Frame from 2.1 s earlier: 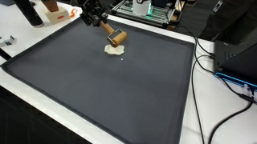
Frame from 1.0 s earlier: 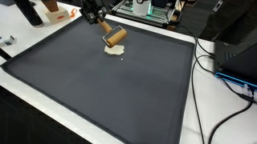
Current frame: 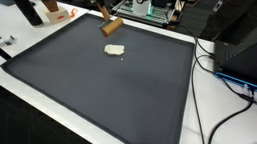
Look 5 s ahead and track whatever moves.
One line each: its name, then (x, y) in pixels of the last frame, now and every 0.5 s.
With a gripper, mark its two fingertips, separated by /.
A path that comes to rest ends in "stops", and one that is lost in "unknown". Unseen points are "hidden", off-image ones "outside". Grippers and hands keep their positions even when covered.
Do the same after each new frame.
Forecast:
wooden dough roller: (110, 23) (109, 20) (107, 21) (103, 22) (99, 23) (100, 18) (100, 20) (101, 24) (101, 27) (101, 31) (101, 31)
gripper: (96, 7)/(103, 7) (96, 1)/(104, 2) (95, 1)/(103, 2) (95, 7)/(101, 13) (94, 4)/(97, 12) outside/(98, 8) (98, 2)/(99, 12) (98, 7)/(100, 17) (99, 12)/(101, 22) (100, 16)/(102, 26) (100, 17)/(103, 27)

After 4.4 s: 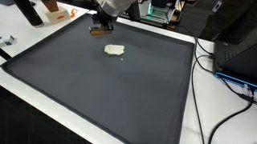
wooden dough roller: (101, 30) (101, 31) (101, 32) (100, 33) (99, 34) (97, 36) (96, 36) (93, 34) (90, 33) (90, 30) (96, 26)
gripper: (100, 15)/(102, 25) (100, 17)/(103, 27) (99, 18)/(102, 28) (98, 20)/(102, 29) (96, 20)/(99, 30) (95, 22)/(99, 31) (92, 22)/(97, 31) (87, 19)/(93, 28) (81, 17)/(89, 25) (78, 13)/(89, 19) (82, 7)/(94, 10)

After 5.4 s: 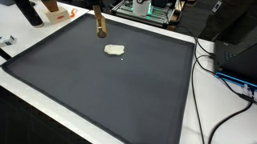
wooden dough roller: (100, 23) (103, 25) (106, 27) (112, 35) (113, 39) (113, 41) (113, 42) (112, 44) (111, 46) (110, 47) (109, 48)
gripper: (86, 4)/(99, 6) (88, 3)/(101, 5) (93, 10)/(104, 11) (102, 24)/(111, 21) (108, 30)/(114, 27) (111, 34)/(115, 30) (110, 35)/(114, 31) (109, 36)/(113, 32) (107, 37)/(112, 33) (106, 38)/(111, 34) (105, 39)/(110, 36)

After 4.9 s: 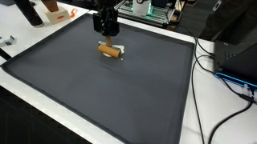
wooden dough roller: (109, 48) (110, 48) (112, 45) (113, 44) (115, 42) (117, 40) (116, 37) (112, 29) (111, 25) (112, 27) (119, 32)
gripper: (105, 39)/(110, 36) (106, 38)/(110, 35) (108, 37)/(112, 33) (109, 36)/(113, 32) (111, 35)/(115, 30) (113, 35)/(116, 29) (112, 31)/(116, 26) (107, 18)/(112, 14) (105, 14)/(110, 10) (105, 15)/(111, 11) (107, 20)/(116, 16)

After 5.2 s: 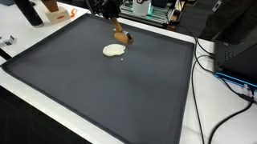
wooden dough roller: (121, 34) (126, 39) (127, 42) (129, 46) (129, 46) (128, 47) (127, 47) (124, 44) (119, 40) (111, 36) (102, 32)
gripper: (108, 23)/(117, 19) (111, 29)/(120, 24) (112, 35)/(121, 30) (114, 39)/(122, 35) (114, 40)/(122, 35) (113, 41)/(121, 36) (113, 41)/(120, 37) (111, 39)/(117, 35) (104, 31)/(112, 28) (97, 24)/(106, 23) (89, 16)/(99, 17)

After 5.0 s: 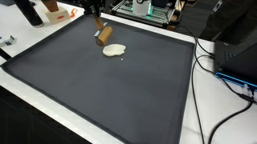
wooden dough roller: (102, 32) (100, 30) (99, 28) (100, 22) (101, 21) (100, 21) (98, 22) (98, 24) (99, 26) (100, 30) (101, 32)
gripper: (89, 16)/(99, 17) (87, 13)/(97, 15) (86, 11)/(96, 14) (88, 1)/(96, 7) (93, 1)/(100, 8) (92, 1)/(98, 10) (92, 3)/(97, 13) (93, 6)/(97, 16) (94, 9)/(98, 19) (96, 13)/(101, 23) (97, 15)/(102, 25)

